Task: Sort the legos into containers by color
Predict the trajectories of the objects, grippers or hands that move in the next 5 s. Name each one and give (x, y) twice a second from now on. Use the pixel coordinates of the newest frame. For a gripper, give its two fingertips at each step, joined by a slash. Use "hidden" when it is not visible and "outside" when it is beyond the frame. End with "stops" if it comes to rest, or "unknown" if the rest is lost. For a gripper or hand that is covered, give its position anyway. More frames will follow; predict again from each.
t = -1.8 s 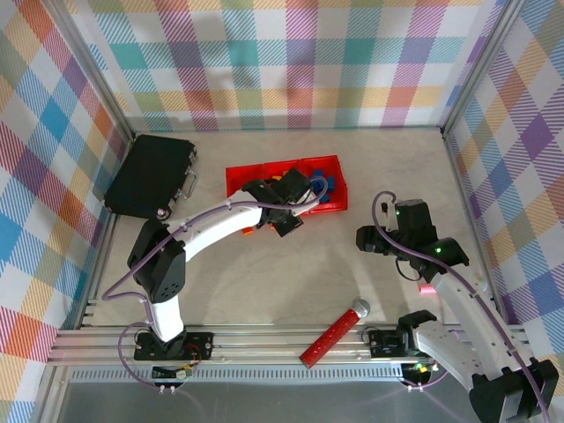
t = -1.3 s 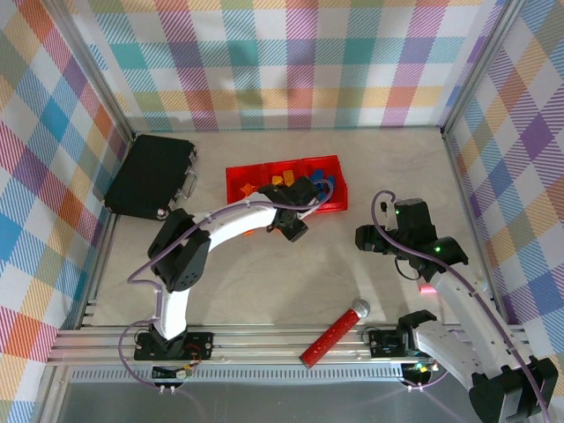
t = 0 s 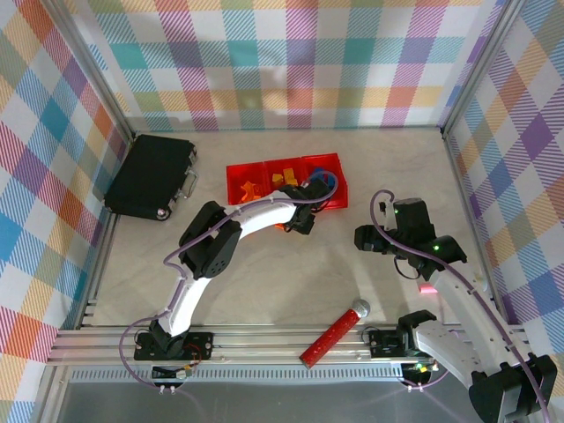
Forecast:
orange lego brick: (280, 225) (282, 229) (275, 242) (274, 242) (274, 242) (274, 242) (277, 243) (267, 227) (251, 204) (245, 192) (247, 190)
robot's left gripper: (290, 220)/(301, 225) (295, 224)/(302, 228) (285, 232)/(297, 238) (279, 229)/(300, 251) (271, 225)/(288, 245) (272, 230)/(285, 245) (278, 237)/(284, 244) (277, 237)/(283, 242) (266, 202)/(274, 207) (234, 173)/(243, 174) (239, 177)/(247, 177)

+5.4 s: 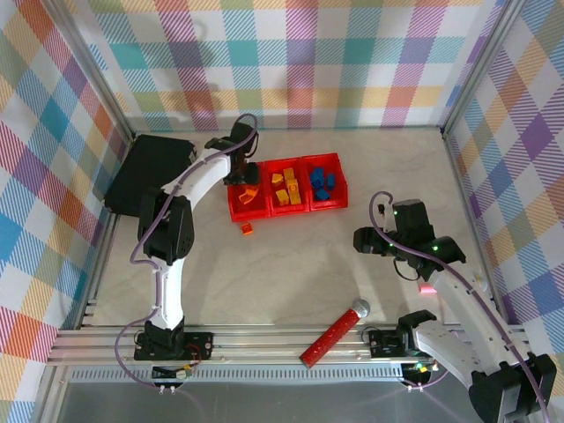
small orange lego brick: (247, 229) (247, 229) (247, 229) hidden hidden hidden hidden hidden hidden (234, 190) (239, 186)
robot's left gripper: (236, 180)/(251, 180) (216, 164)/(246, 163) (217, 215)/(243, 214) (233, 233)/(258, 230) (236, 234)/(259, 230) (237, 228)/(254, 225) (238, 229)/(249, 226) (239, 232)/(247, 231) (239, 210)/(248, 209) (240, 176)/(249, 175) (238, 180)/(246, 180)

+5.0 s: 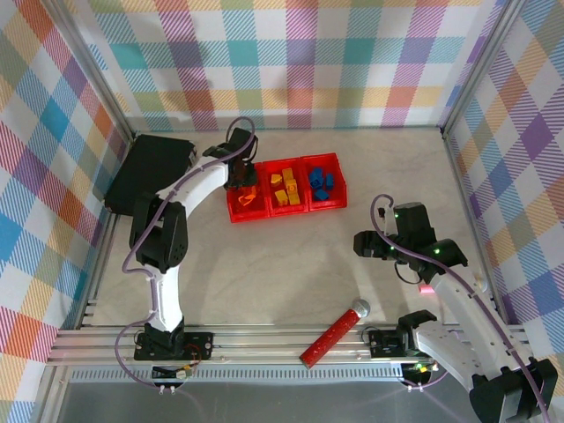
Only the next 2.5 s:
robot's left gripper: (238, 180)/(246, 180) (231, 179)/(251, 177) (204, 163)/(236, 159) (166, 214)/(201, 209) (169, 223)/(202, 220) (175, 210)/(206, 208)
robot's right gripper: (358, 242)/(381, 243) (359, 240)/(382, 241) (356, 233)/(387, 234) (365, 220)/(397, 214) (357, 218)/(385, 212) (370, 206)/(397, 204)

